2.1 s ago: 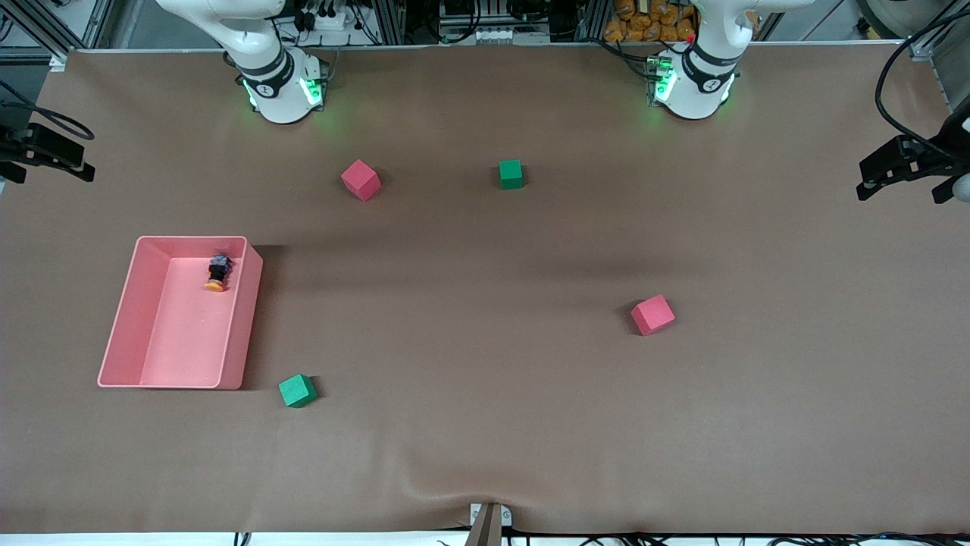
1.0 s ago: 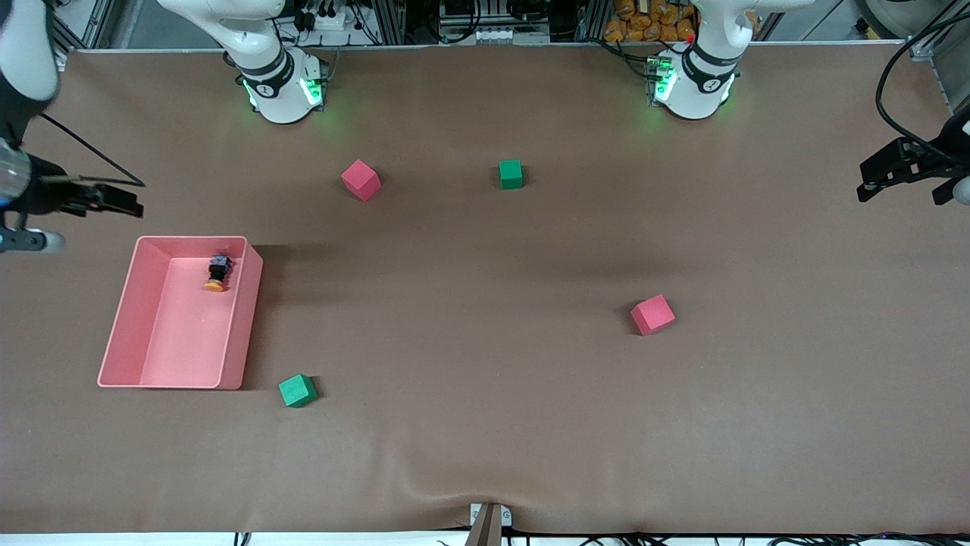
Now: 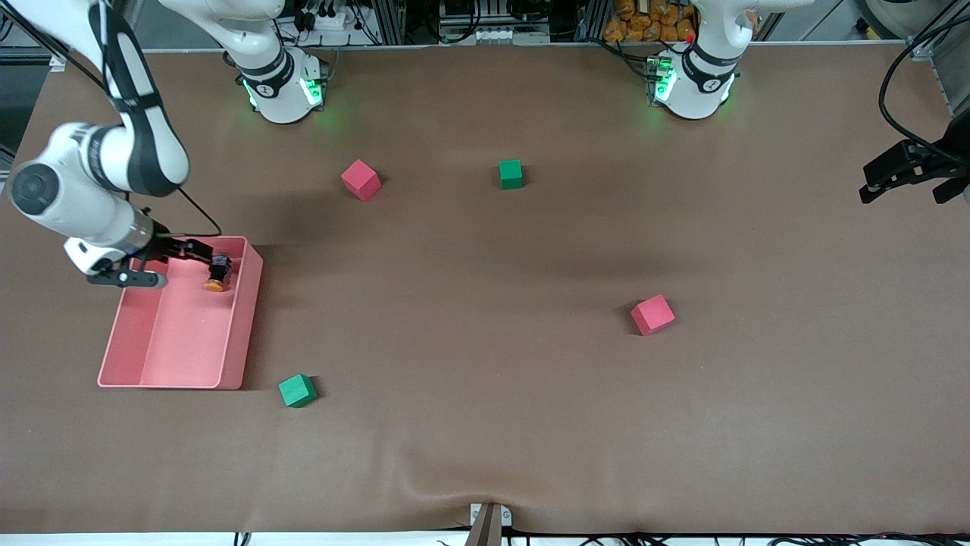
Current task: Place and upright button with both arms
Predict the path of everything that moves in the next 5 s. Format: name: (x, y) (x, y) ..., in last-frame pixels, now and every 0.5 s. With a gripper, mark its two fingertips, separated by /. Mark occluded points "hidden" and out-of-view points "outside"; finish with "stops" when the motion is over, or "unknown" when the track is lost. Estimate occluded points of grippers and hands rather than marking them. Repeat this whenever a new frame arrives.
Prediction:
black button with orange cap: (218, 271) (218, 271) (218, 271) (218, 271) (214, 271) (209, 270) (205, 271) (180, 269) (246, 273) (345, 278) (443, 284)
robot's left gripper: (865, 198)/(934, 197) (867, 198)/(935, 197) (866, 197)/(934, 196) (858, 194)/(926, 194) (858, 194)/(926, 194) (858, 194)/(926, 194) (857, 194)/(925, 194) (857, 194)/(925, 194) (856, 194)/(924, 194) (850, 198)/(917, 198) (848, 200)/(914, 200)
robot's right gripper: (168, 259)/(209, 261) (195, 272)/(232, 273) (201, 273)/(237, 275) (200, 273)/(236, 275) (189, 272)/(226, 274) (197, 273)/(215, 274) (198, 274)/(216, 274) (175, 274)/(194, 274) (149, 284)/(171, 278) (260, 302)/(279, 290) (424, 292)/(443, 285)

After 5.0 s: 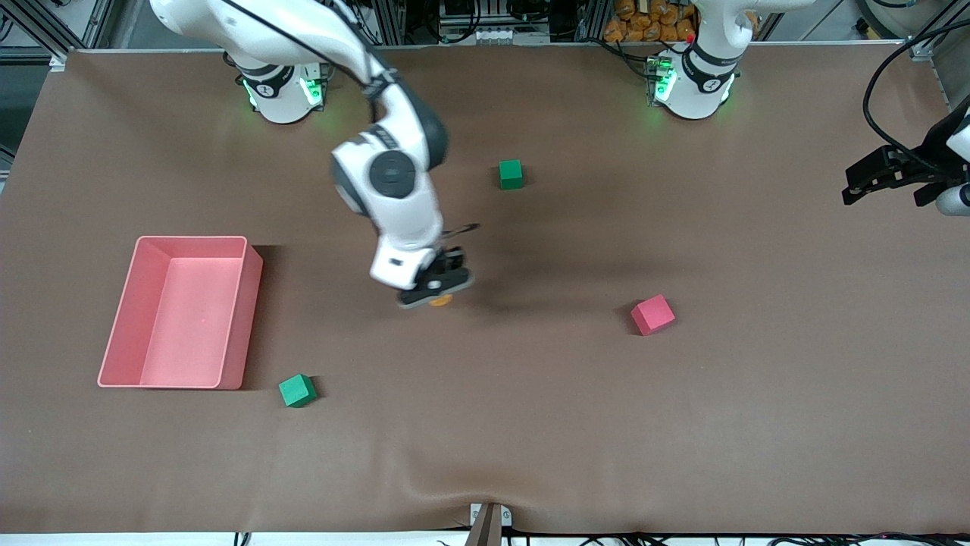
black button with orange cap: (443, 284) (499, 272) (541, 267) (529, 288) (518, 303) stops
robot's left gripper: (848, 200)/(914, 200) (846, 200)/(913, 200) (845, 200)/(912, 200) (844, 200)/(911, 201) (844, 200)/(910, 201) (838, 200)/(905, 201) (826, 197)/(889, 199) (794, 205)/(852, 211) (706, 224)/(762, 239) (636, 243)/(688, 260) (577, 262)/(626, 278)
robot's right gripper: (423, 293)/(442, 285) (504, 281)/(523, 277) (533, 271)/(551, 268) (517, 295)/(535, 293) (501, 299)/(537, 295) (496, 307)/(535, 303) (448, 344)/(490, 345) (376, 378)/(421, 382) (276, 406)/(322, 411) (196, 379)/(243, 382) (204, 310)/(251, 310)

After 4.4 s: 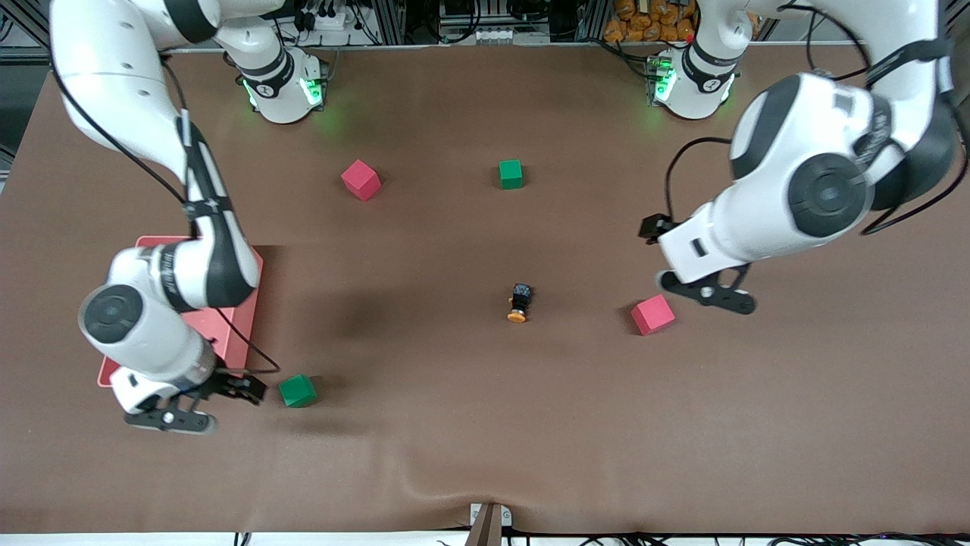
robot's left gripper: (650, 240)/(703, 256) (589, 256)/(639, 272) (558, 280)/(604, 294) (524, 309)/(567, 319) (510, 315)/(552, 324) (507, 311)/(548, 319) (494, 298)/(533, 305) (498, 306)/(534, 312) (500, 308)/(531, 313) (504, 312)/(527, 315) (505, 315)/(519, 317)
robot's right gripper: (209, 396)/(255, 401) (197, 330)/(244, 332) (206, 263)/(251, 255) (166, 222)/(210, 214) (121, 206)/(167, 194) (60, 194)/(123, 180) (56, 201)/(119, 193) (38, 203)/(100, 198) (55, 197)/(119, 197) (39, 174)/(100, 175) (32, 173)/(94, 173)

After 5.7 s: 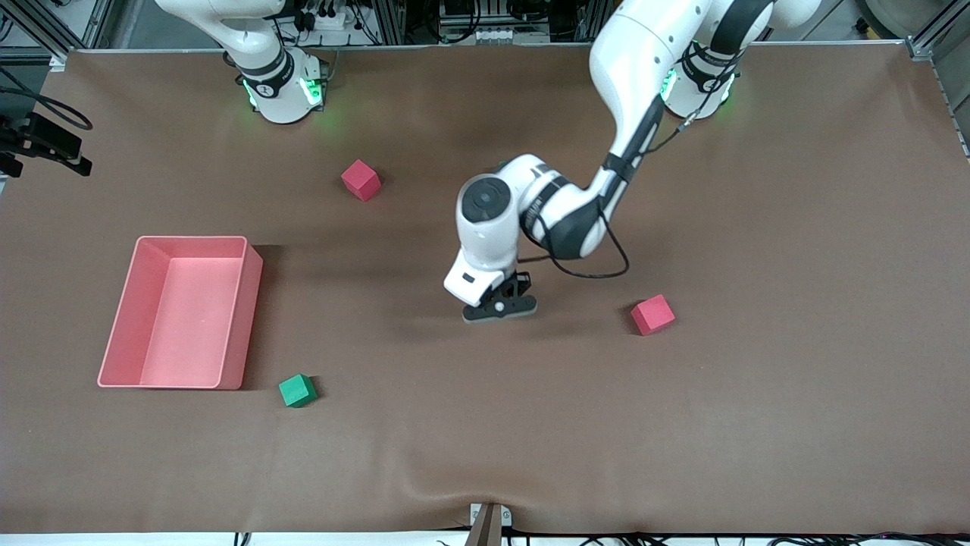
black button with orange cap: hidden hidden (493, 264) (489, 258) (478, 254) (486, 261) (490, 265) (481, 267) (474, 268) stops
robot's left gripper: (487, 306)/(502, 303) (482, 294)/(496, 286) (491, 273)/(504, 263) (486, 269)/(498, 259) (477, 265)/(490, 257) (487, 272)/(499, 265) (490, 274)/(501, 266) (478, 276)/(506, 259) (473, 274)/(506, 254) (468, 274)/(502, 254) (454, 265)/(490, 246)
robot's right gripper: (24, 172)/(88, 170) (32, 174)/(94, 172) (15, 180)/(82, 179) (25, 189)/(89, 187) (28, 190)/(93, 187) (28, 190)/(93, 187) (27, 190)/(93, 188) (34, 192)/(99, 188) (35, 193)/(100, 189) (31, 192)/(96, 190) (12, 189)/(76, 190)

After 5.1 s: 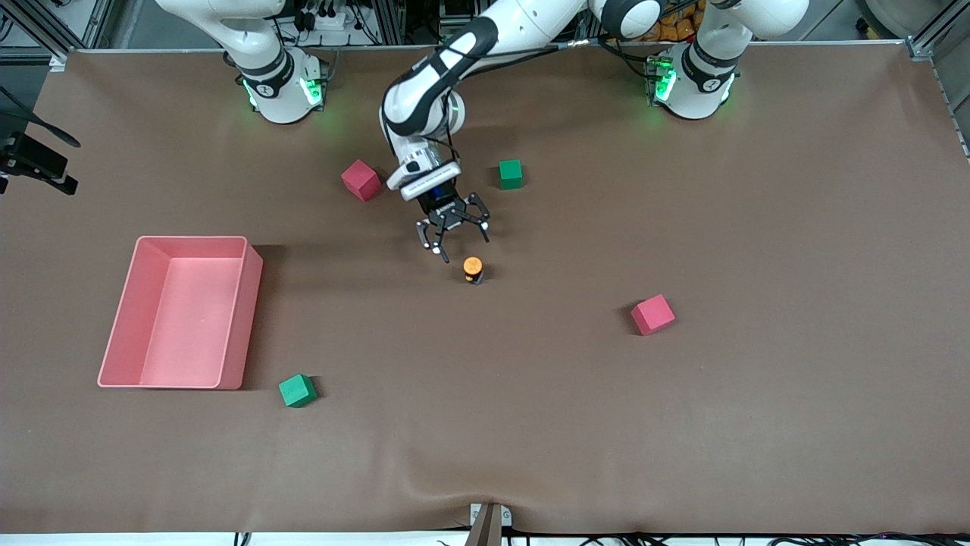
robot's left gripper: (450, 262)/(486, 244) (442, 254)/(482, 233) (483, 303)/(531, 281) (547, 329)/(602, 310) (645, 343)/(701, 330) (694, 268)/(755, 259) (758, 163)/(824, 156) (855, 179)/(924, 180) (860, 204)/(928, 204) (880, 205)/(948, 201) (859, 207)/(925, 203)

